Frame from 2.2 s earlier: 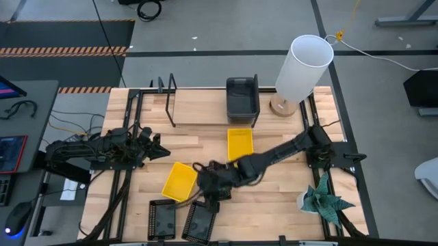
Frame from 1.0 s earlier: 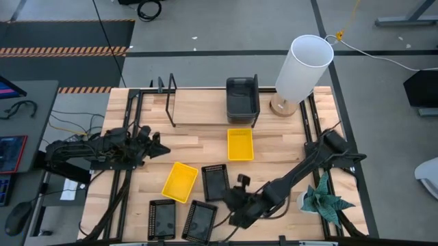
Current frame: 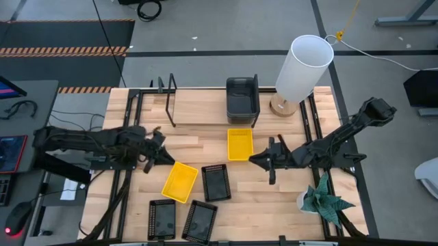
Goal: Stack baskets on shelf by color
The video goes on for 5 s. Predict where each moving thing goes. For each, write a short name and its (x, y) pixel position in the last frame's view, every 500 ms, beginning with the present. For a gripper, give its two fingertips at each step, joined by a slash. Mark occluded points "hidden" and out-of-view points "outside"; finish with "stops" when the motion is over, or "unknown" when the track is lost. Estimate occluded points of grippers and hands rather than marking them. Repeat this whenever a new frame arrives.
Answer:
yellow plastic basket: (180, 182) (180, 182) (180, 182) (180, 181) (180, 178) (185, 155) (228, 139) (237, 141) (234, 143) (223, 145) (219, 144)
yellow plastic basket: (240, 144) (240, 144) (240, 144) (240, 144) (240, 144) (240, 144) (240, 144) (240, 144) (234, 145) (223, 146) (219, 145)
robot's left gripper: (175, 163)/(174, 165) (174, 181)/(172, 187) (183, 199)/(180, 207) (184, 197)/(182, 206) (185, 196)/(185, 198) (191, 173)/(191, 173) (231, 157)/(231, 157) (245, 157)/(245, 157) (234, 158)/(234, 158) (226, 156)/(226, 162) (217, 153)/(217, 160)
robot's right gripper: (248, 159)/(249, 157) (252, 152)/(252, 150) (252, 150)/(253, 148) (254, 155)/(254, 153) (256, 150)/(256, 149) (259, 151)/(259, 149) (264, 152)/(264, 150) (267, 157)/(267, 155) stops

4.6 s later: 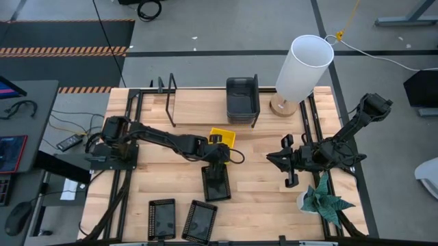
yellow plastic basket: (221, 146) (219, 144) (217, 142) (215, 140) (212, 131) (213, 119) (213, 104) stops
yellow plastic basket: (221, 146) (219, 144) (217, 143) (215, 141) (212, 131) (213, 119) (213, 105) stops
robot's left gripper: (224, 155)/(224, 163) (217, 153)/(217, 160) (215, 152)/(214, 158) (212, 154)/(212, 155) (210, 146)/(210, 146) (212, 132)/(212, 133) (213, 119)/(213, 120) (216, 117)/(216, 124) (208, 158)/(207, 165) (184, 193)/(181, 200) (164, 191)/(163, 197)

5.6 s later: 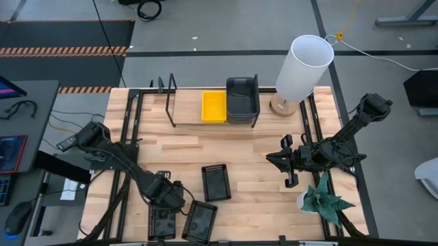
black plastic basket: (162, 219) (161, 218) (165, 207) (189, 192) (208, 185) (211, 184) (214, 183) stops
robot's left gripper: (165, 196)/(165, 201) (168, 198)/(168, 202) (172, 190)/(172, 190) (189, 176)/(189, 176) (212, 163)/(212, 163) (214, 166)/(214, 166) (214, 164)/(214, 167) (214, 163)/(213, 171) (200, 195)/(198, 202) (198, 199)/(197, 208) (196, 206)/(196, 209)

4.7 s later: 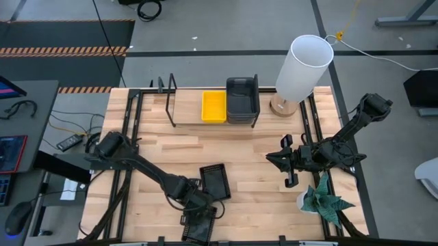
black plastic basket: (215, 183) (215, 183) (215, 183) (215, 183) (214, 184) (214, 184) (214, 184) (214, 184) (208, 177) (197, 153) (188, 131)
black plastic basket: (215, 183) (215, 183) (215, 183) (215, 183) (214, 184) (214, 184) (214, 184) (214, 184) (208, 176) (197, 153) (188, 130)
black plastic basket: (199, 223) (195, 226) (207, 206) (215, 187) (214, 182) (214, 184) (214, 184) (214, 184) (208, 176) (197, 153) (188, 130)
robot's left gripper: (197, 203)/(196, 212) (193, 208)/(193, 208) (204, 193)/(204, 193) (207, 166)/(207, 166) (206, 166)/(206, 169) (209, 160)/(210, 169) (215, 193)/(215, 201) (219, 199)/(219, 209) (210, 195)/(209, 196) (194, 168)/(194, 169) (190, 147)/(190, 147)

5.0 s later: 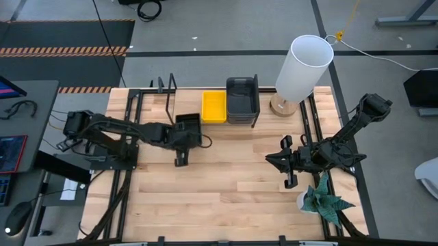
black plastic basket: (188, 131) (185, 113) (185, 109) stops
black plastic basket: (188, 130) (185, 112) (185, 109) stops
black plastic basket: (188, 130) (185, 112) (185, 109) stops
robot's left gripper: (190, 147)/(190, 147) (186, 129)/(186, 129) (186, 121)/(187, 125) (187, 113)/(188, 121) (183, 122)/(184, 128) (169, 131)/(168, 133) (167, 149)/(167, 149) (165, 167)/(165, 168) stops
robot's right gripper: (266, 158)/(265, 156) (266, 158)/(265, 156) (266, 158)/(265, 156) (271, 155)/(270, 154) (271, 149)/(271, 149) (283, 141)/(283, 141) (282, 134)/(282, 134) (275, 135)/(275, 135) stops

